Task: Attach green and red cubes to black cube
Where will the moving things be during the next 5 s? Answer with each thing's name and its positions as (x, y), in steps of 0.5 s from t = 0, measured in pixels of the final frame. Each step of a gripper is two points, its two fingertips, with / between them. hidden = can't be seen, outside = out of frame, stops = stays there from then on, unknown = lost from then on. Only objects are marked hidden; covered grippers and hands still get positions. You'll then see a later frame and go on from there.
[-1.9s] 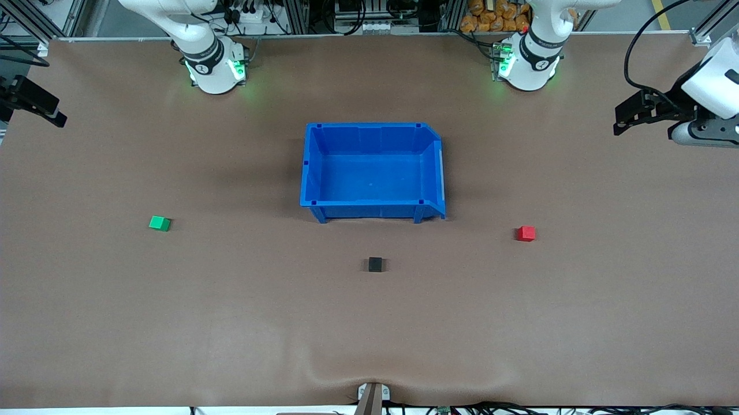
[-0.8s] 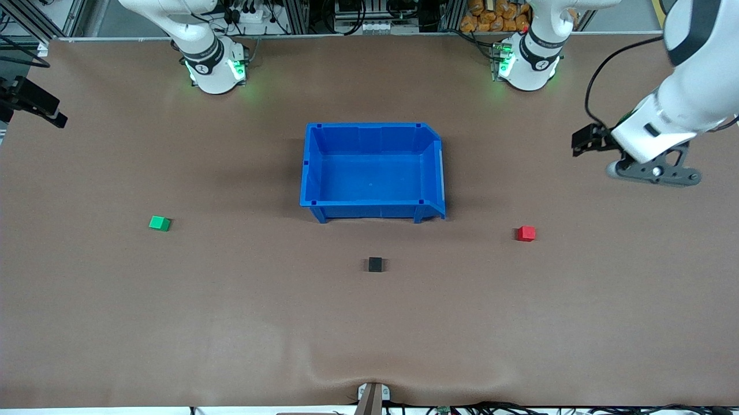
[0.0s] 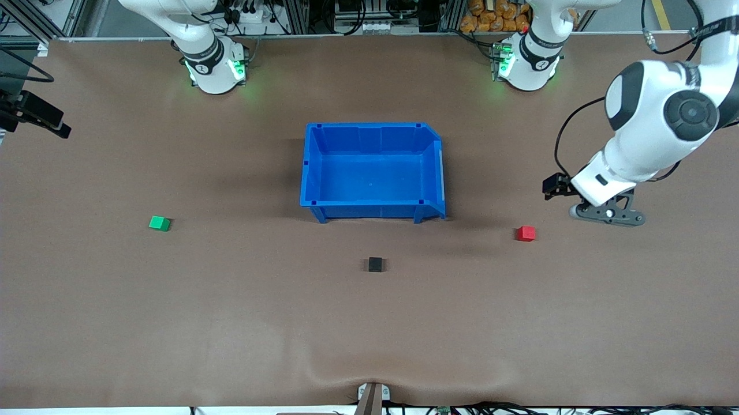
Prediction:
red cube: (525, 234) (525, 234) (525, 234) hidden hidden (525, 234) (516, 243) (478, 252) (439, 260) (406, 261) (400, 259)
robot's left gripper: (550, 201)/(589, 206) (537, 220)/(573, 226) (524, 230)/(558, 233) (515, 240)/(547, 241) (512, 240)/(543, 241) (518, 241)/(530, 241) (515, 252)/(528, 248) (492, 269)/(500, 259) (450, 276)/(452, 263) (413, 267)/(413, 254) (405, 265)/(405, 252)
robot's right gripper: (19, 128)/(68, 134) (33, 144)/(79, 149) (47, 162)/(93, 167) (58, 172)/(102, 177) (67, 182)/(109, 187) (76, 195)/(116, 201) (85, 203)/(123, 209) (88, 211)/(124, 218) (107, 218)/(140, 225) (118, 220)/(149, 228) (127, 225)/(156, 233)

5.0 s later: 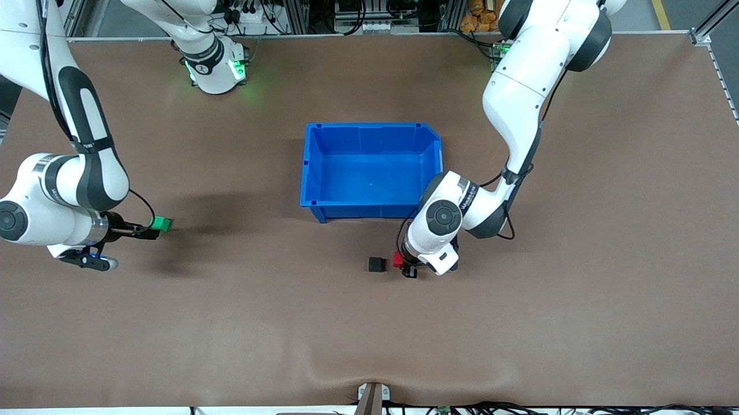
green cube: (161, 224) (161, 224) (161, 223) (161, 219) (170, 225) (197, 237) (224, 243) (257, 254) (284, 261) (311, 269) (337, 277)
robot's left gripper: (405, 265)/(405, 252) (400, 263)/(401, 251) (397, 267)/(397, 254) (395, 271)/(395, 259) (395, 280)/(396, 260) (397, 288)/(400, 259) (447, 309)/(449, 275) (525, 307)/(527, 272) (560, 261)/(576, 234) (571, 210)/(608, 200) (573, 189)/(616, 192)
robot's right gripper: (127, 225)/(156, 233) (133, 230)/(161, 236) (145, 230)/(166, 234) (155, 224)/(167, 227) (158, 228)/(169, 233) (192, 236)/(200, 246) (220, 240)/(225, 252) (253, 248)/(255, 262) (283, 263)/(282, 277) (311, 270)/(308, 284) (336, 271)/(334, 284)

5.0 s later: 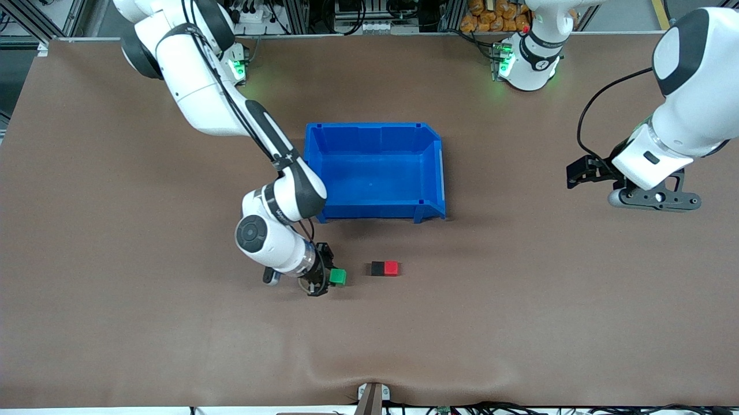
green cube: (337, 277) (357, 267) (364, 263) stops
robot's right gripper: (336, 271)/(334, 284) (355, 261)/(353, 274) (362, 257)/(361, 271) (356, 254)/(351, 284) (332, 269)/(324, 301) (304, 285)/(294, 319) (279, 282)/(275, 318) (226, 262)/(233, 299) (176, 242)/(189, 277) (129, 219)/(150, 251) (70, 196)/(99, 220)

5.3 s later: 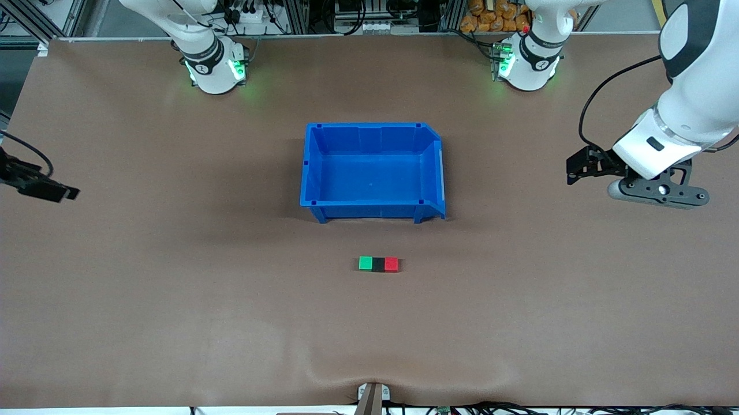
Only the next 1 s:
robot's left gripper: (573, 186)/(620, 192) (592, 177)/(639, 182) (595, 162)/(644, 167)
robot's right gripper: (43, 174)/(77, 194) (3, 137)/(44, 151) outside/(38, 127)

